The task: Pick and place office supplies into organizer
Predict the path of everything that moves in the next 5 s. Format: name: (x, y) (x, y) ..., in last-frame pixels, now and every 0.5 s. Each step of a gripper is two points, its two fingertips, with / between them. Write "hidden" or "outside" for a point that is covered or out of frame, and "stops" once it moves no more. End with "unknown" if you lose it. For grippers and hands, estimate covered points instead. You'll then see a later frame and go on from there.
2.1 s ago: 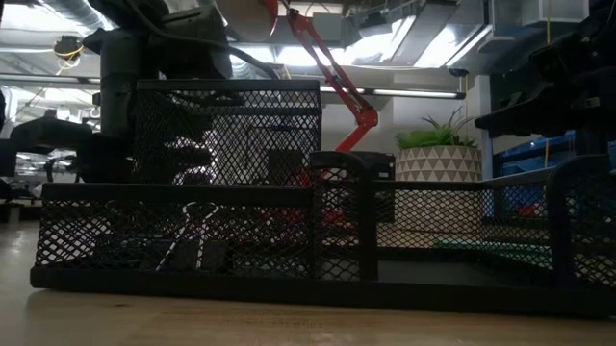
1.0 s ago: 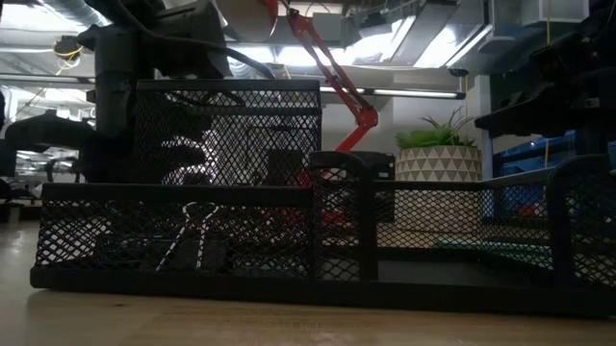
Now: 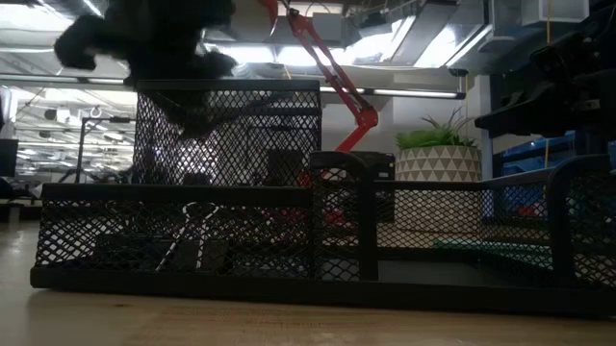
black mesh desk organizer: (313, 211) (313, 211) (313, 211) (313, 211) (320, 211) (332, 211) stops
dark pen: (244, 109) (265, 51) (263, 57) (266, 74) (264, 103) (289, 115) hidden hidden hidden hidden hidden
robot's left gripper: (203, 132)/(197, 133) (244, 71)/(238, 77) (258, 46)/(252, 54) (268, 46)/(262, 54) (274, 83)/(266, 90) (277, 76)/(273, 82) (279, 67)/(275, 73) outside outside (201, 94)/(202, 93) (191, 132)/(193, 130)
robot's right gripper: (481, 124)/(475, 124) (481, 124)/(475, 124) (481, 124)/(475, 124) (481, 124)/(475, 124) (481, 124)/(475, 124) (481, 124)/(475, 124) (481, 124)/(475, 124) (480, 122)/(475, 124) (479, 115)/(473, 116) (477, 91)/(472, 94) (476, 83)/(471, 88)

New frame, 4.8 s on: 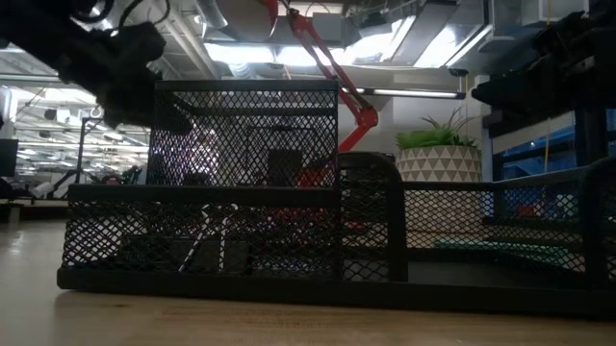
robot's right gripper: (476, 90)/(471, 94) (469, 68)/(464, 73) (401, 73)/(397, 76) (344, 73)/(340, 74) (315, 107)/(304, 102) (311, 144)/(291, 135) (300, 177)/(276, 167) (288, 212)/(262, 199) (289, 242)/(264, 228) (299, 251)/(276, 240) (305, 255)/(289, 249)

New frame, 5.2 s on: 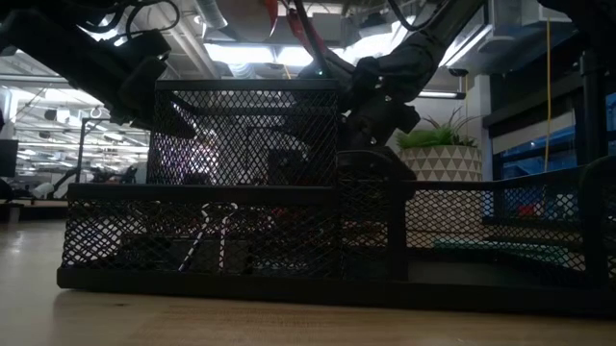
dark pen: hidden hidden hidden hidden hidden (267, 163) (272, 135) (282, 85) (289, 41) (280, 51) (272, 84)
robot's right gripper: (303, 255)/(291, 251) (299, 254)/(292, 252) (293, 251)/(289, 249) (298, 230)/(294, 229) (295, 225)/(292, 223) (293, 184)/(290, 182) (312, 135)/(309, 130) (330, 74)/(326, 67) (357, 29)/(352, 19) (341, 52)/(336, 41) (331, 55)/(325, 43)

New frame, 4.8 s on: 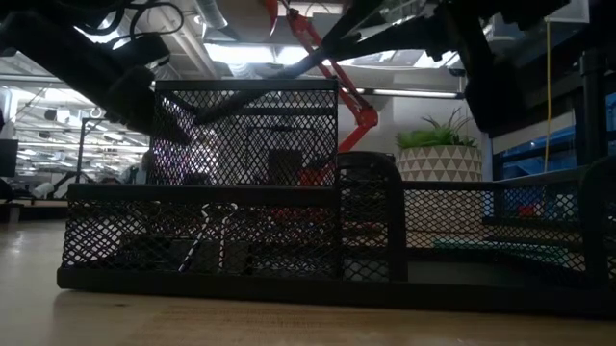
dark pen: (274, 82) (269, 87) (275, 101) (281, 114) (287, 128) (280, 142) (274, 153) stops
robot's right gripper: (329, 60)/(323, 49) (329, 58)/(322, 46) (327, 87)/(320, 75) (327, 89)/(320, 76) (327, 94)/(313, 70) (322, 77)/(305, 40) (370, 19)/outside (427, 50)/(409, 47) (434, 39)/(423, 41) (448, 75)/(436, 76) (449, 73)/(437, 75)

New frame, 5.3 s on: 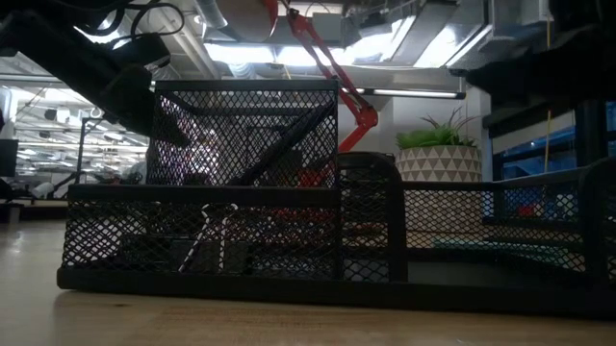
robot's left gripper: (188, 144)/(189, 144) (189, 143)/(190, 143) (195, 133)/(199, 132) (195, 134)/(198, 133) (196, 135)/(197, 134) (209, 109)/(206, 105) (62, 130)/(62, 119) outside outside outside outside
robot's right gripper: (481, 71)/(465, 75) (480, 73)/(468, 77) (457, 91)/(446, 95) (454, 88)/(447, 91) (474, 88)/(467, 91) (478, 82)/(470, 86) (478, 107)/(471, 109) (479, 109)/(471, 111) (481, 117)/(473, 119) (483, 125)/(475, 126) (482, 123)/(475, 125)

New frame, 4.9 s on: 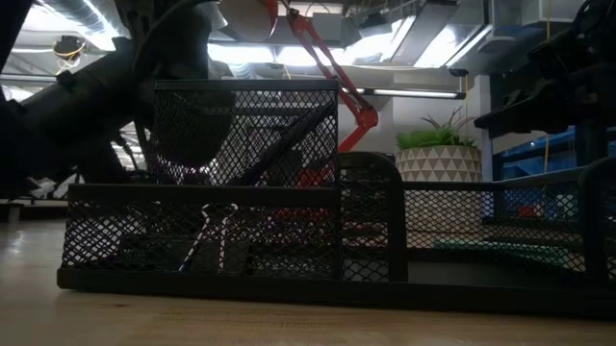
black marker: hidden hidden hidden hidden (5, 224) (9, 234) (14, 235) (19, 235) (21, 235) (57, 208) (132, 151)
robot's left gripper: outside outside outside outside outside outside outside outside outside (63, 235)/(61, 235) (165, 143)/(165, 142)

